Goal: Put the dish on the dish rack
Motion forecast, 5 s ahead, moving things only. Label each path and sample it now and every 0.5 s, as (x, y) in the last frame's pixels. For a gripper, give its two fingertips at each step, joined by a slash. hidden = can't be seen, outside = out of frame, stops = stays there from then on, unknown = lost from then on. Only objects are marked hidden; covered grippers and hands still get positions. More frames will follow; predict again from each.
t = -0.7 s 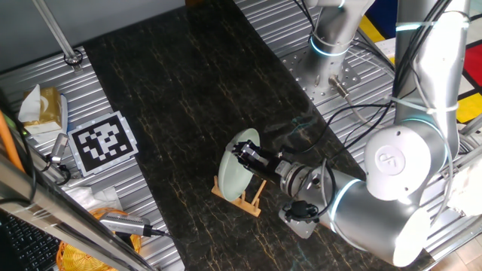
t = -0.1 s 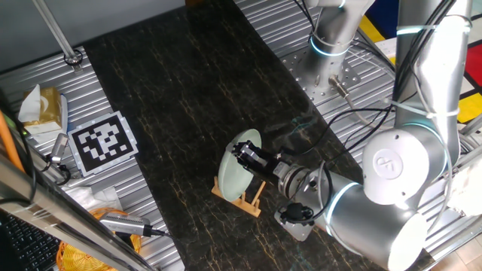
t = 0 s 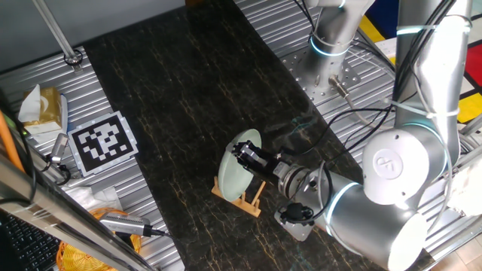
pale green dish: (240, 165) (242, 166) (243, 167) (244, 169) (246, 172) (249, 175) stops
gripper: (230, 147)/(230, 147) (232, 148)/(228, 144) (234, 150)/(226, 140) (238, 152)/(225, 137) (241, 155)/(224, 133) (244, 153)/(225, 129) (247, 149)/(227, 124) (240, 132)/(226, 112) (218, 97)/(216, 94) (207, 92)/(207, 92) (205, 96)/(205, 96)

